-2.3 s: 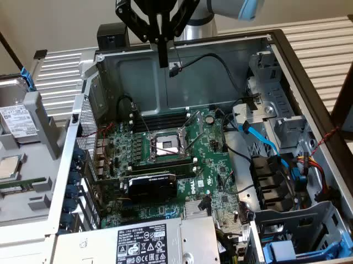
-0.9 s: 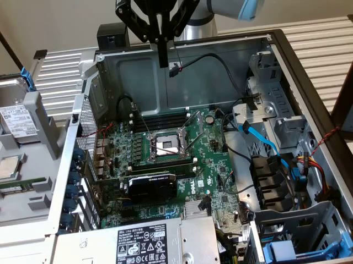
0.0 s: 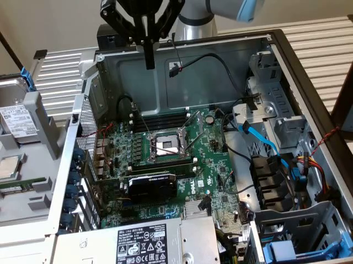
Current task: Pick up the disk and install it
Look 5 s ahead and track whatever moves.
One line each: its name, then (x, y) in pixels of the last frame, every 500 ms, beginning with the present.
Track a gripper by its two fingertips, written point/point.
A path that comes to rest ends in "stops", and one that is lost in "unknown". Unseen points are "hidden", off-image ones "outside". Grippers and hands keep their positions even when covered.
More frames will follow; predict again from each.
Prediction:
black robot gripper: (148, 69)/(153, 68) (136, 70)/(141, 70) (125, 71)/(130, 70) (116, 70)/(121, 70) (107, 70)/(111, 69) (95, 70)/(99, 70) (81, 72)/(86, 71) (69, 73)/(73, 73) (60, 71)/(65, 70) (57, 67)/(62, 66) (57, 63)/(62, 63)

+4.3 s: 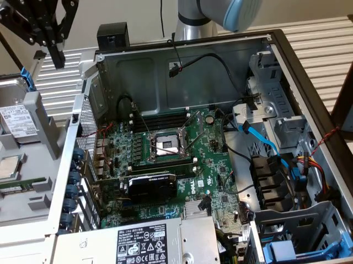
black robot gripper: (57, 68)/(62, 68) (57, 65)/(62, 64) (54, 63)/(58, 63) (47, 63)/(52, 63) (46, 62)/(50, 62) (44, 61)/(48, 60) (42, 60)/(46, 59) (39, 59)/(43, 59) (33, 59)/(37, 59) (26, 59)/(30, 59) (17, 60)/(21, 59)

